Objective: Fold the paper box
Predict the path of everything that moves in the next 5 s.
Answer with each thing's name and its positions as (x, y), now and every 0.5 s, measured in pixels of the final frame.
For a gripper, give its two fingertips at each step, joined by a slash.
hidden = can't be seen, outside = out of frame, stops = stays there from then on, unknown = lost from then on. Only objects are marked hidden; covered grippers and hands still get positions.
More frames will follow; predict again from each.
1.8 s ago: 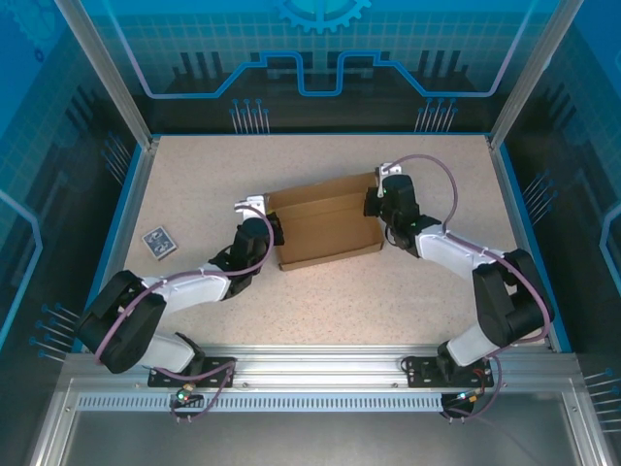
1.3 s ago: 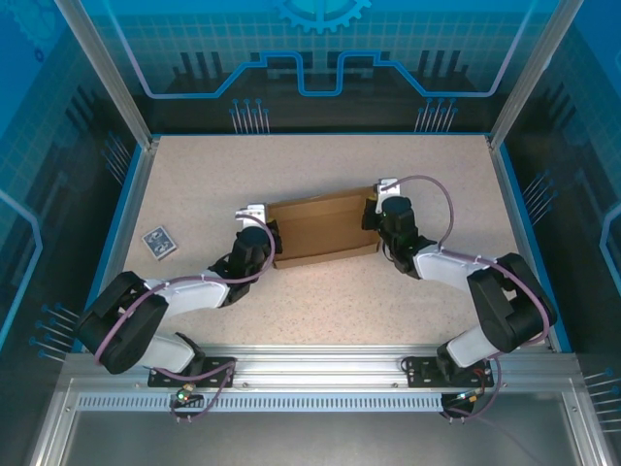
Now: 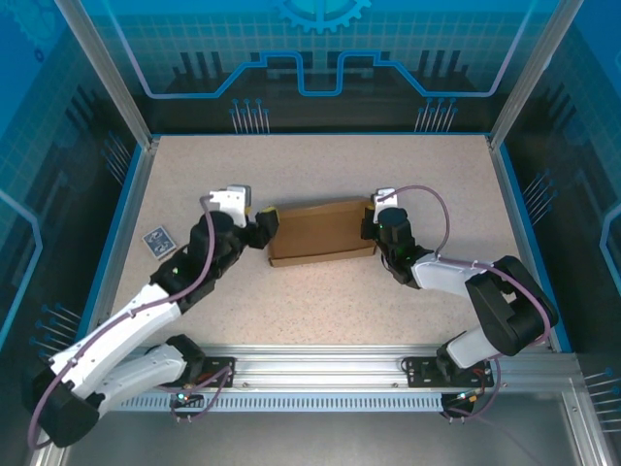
robot's left gripper: (250, 207)/(272, 209) (293, 186)/(312, 190) (306, 202)/(322, 206) (306, 210)/(321, 214) (306, 220)/(321, 224) (308, 226)/(323, 229) (308, 231)/(323, 234) (307, 240)/(321, 242) (298, 228)/(315, 231) (242, 212)/(262, 210) (225, 218)/(245, 214)
robot's right gripper: (371, 207)/(371, 207) (371, 207)/(372, 207) (371, 211)/(374, 211) (376, 225)/(387, 223) (371, 194)/(390, 190) (358, 206)/(374, 203) (362, 211)/(377, 209) (361, 216)/(376, 215) (359, 213)/(376, 209) (318, 268)/(326, 243) (320, 258)/(324, 237)

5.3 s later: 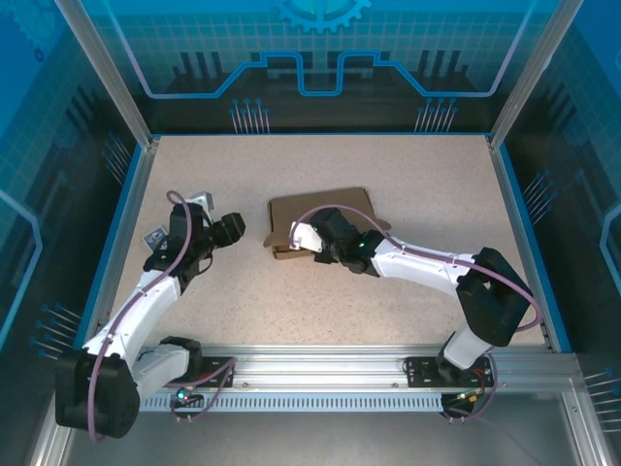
brown cardboard box: (324, 221) (330, 215) (330, 215) (328, 215) (328, 214) (328, 213) (330, 212) (330, 211) (337, 216) stops
blue deck of cards: (159, 243) hidden (159, 243) (161, 242) (171, 240) (181, 238) (205, 237) (282, 244) (310, 223) (316, 225) (323, 226)
robot's left gripper: (217, 226)/(238, 220) (179, 235)/(199, 218) (137, 256)/(154, 227) (146, 243)/(164, 218) (160, 239)/(183, 221) (166, 240)/(186, 230) (191, 231)/(209, 220) (274, 238)/(292, 234) (300, 221)/(316, 213) (308, 219)/(323, 208) (306, 219)/(324, 206)
robot's right gripper: (317, 240)/(320, 230) (320, 209)/(323, 205) (320, 211)/(322, 207) (317, 211)/(320, 207) (317, 211)/(319, 208) (318, 210)/(320, 206) (322, 209)/(324, 205) (327, 190)/(329, 188) (326, 187)/(328, 185) stops

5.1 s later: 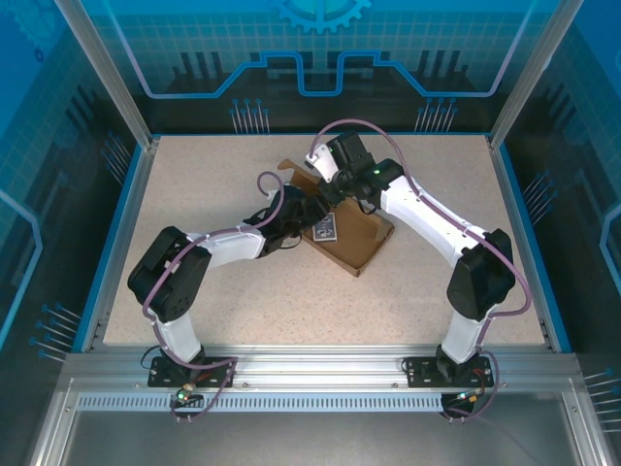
robot's left gripper: (306, 219)/(324, 206) (286, 216)/(304, 205) (224, 207)/(244, 193) (252, 190)/(272, 181) (279, 186)/(299, 182) (286, 197)/(305, 194) (293, 206)/(310, 203) (283, 227)/(302, 224) (270, 231)/(294, 235) (272, 242)/(294, 254) (274, 243)/(295, 258)
robot's right gripper: (324, 186)/(326, 184) (324, 186)/(326, 184) (322, 220)/(325, 216) (322, 243)/(332, 228) (369, 233)/(393, 228) (383, 237)/(408, 238) (385, 238)/(407, 241) (377, 217)/(398, 218) (386, 232)/(411, 230) (379, 245)/(406, 239) (383, 246)/(410, 240)

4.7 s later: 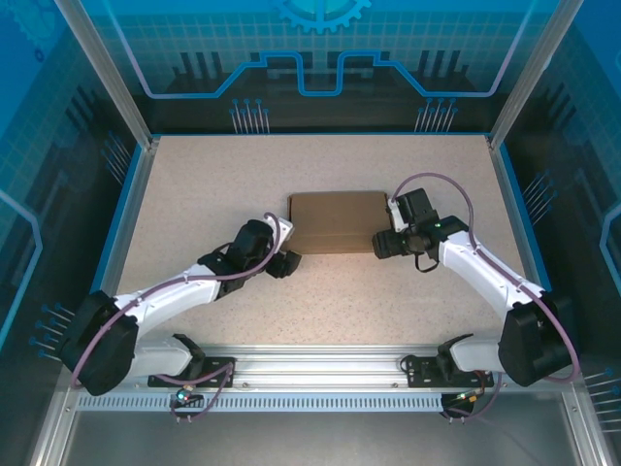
brown cardboard box: (340, 222) (340, 222) (340, 222) (340, 222) (340, 222) (340, 222) (338, 225) (335, 232) (332, 235) stops
robot's left gripper: (274, 241)/(296, 255) (270, 244)/(289, 258) (279, 245)/(293, 256) (283, 245)/(295, 256) (287, 234)/(306, 251) (310, 174)/(329, 182) (315, 195)/(333, 199) (300, 221)/(317, 222) (293, 235)/(311, 236) (296, 230)/(313, 231) (303, 222)/(317, 222)
robot's right gripper: (381, 246)/(407, 239) (379, 248)/(405, 240) (381, 256)/(405, 243) (383, 257)/(404, 244) (373, 248)/(398, 234) (365, 244)/(390, 233) (358, 264)/(378, 254) (357, 256)/(374, 254) (362, 233)/(378, 235) (361, 243)/(374, 245) (356, 240)/(367, 243)

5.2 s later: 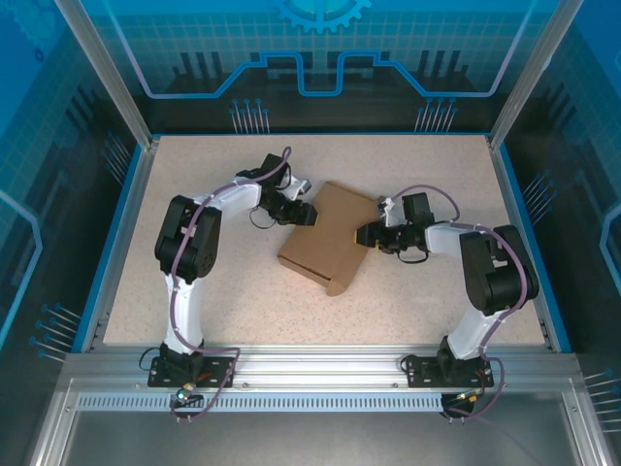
brown cardboard box: (330, 237) (334, 234) (339, 231) (344, 232) (349, 234) stops
robot's left gripper: (302, 224)/(315, 225) (301, 231)/(312, 230) (307, 235)/(318, 232) (321, 248)/(332, 246) (320, 249)/(332, 247) (313, 212)/(329, 209) (321, 202)/(337, 197) stops
robot's right gripper: (354, 239)/(365, 243) (350, 238)/(361, 242) (353, 222)/(363, 224) (343, 211)/(353, 210) (340, 216)/(351, 214) (340, 216)/(351, 214) (341, 216)/(352, 214) (342, 217)/(355, 214) (344, 222)/(359, 218) (350, 222)/(366, 218) (348, 225)/(361, 222)

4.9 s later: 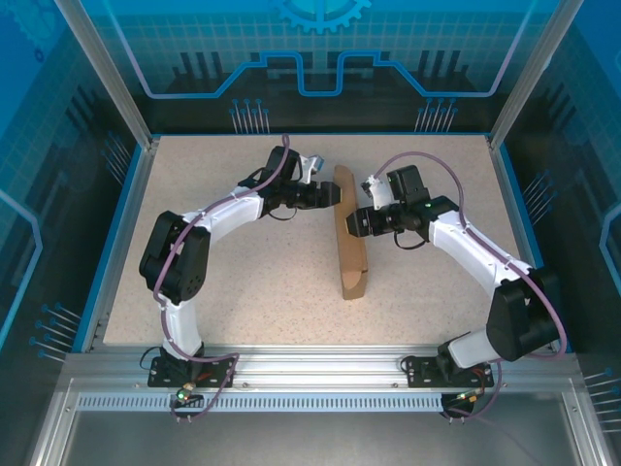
brown cardboard box: (350, 233) (347, 232) (345, 231) (345, 231) (348, 230) (348, 227) (339, 222) (336, 218) (338, 227) stops
robot's left gripper: (325, 201)/(341, 199) (312, 208)/(332, 205) (319, 247)/(346, 253) (334, 253)/(369, 265) (335, 254)/(361, 264) (327, 255)/(343, 266) (307, 234)/(317, 247) (293, 218)/(299, 233) (298, 227)/(301, 243) (298, 225)/(301, 241) (295, 222)/(298, 236)
robot's right gripper: (348, 225)/(363, 222) (347, 224)/(358, 223) (347, 223)/(357, 222) (348, 223)/(358, 221) (350, 222)/(360, 221) (356, 222)/(369, 221) (376, 197)/(395, 190) (376, 181)/(393, 167) (373, 180)/(389, 163) (373, 182)/(390, 166) (381, 183)/(395, 166)

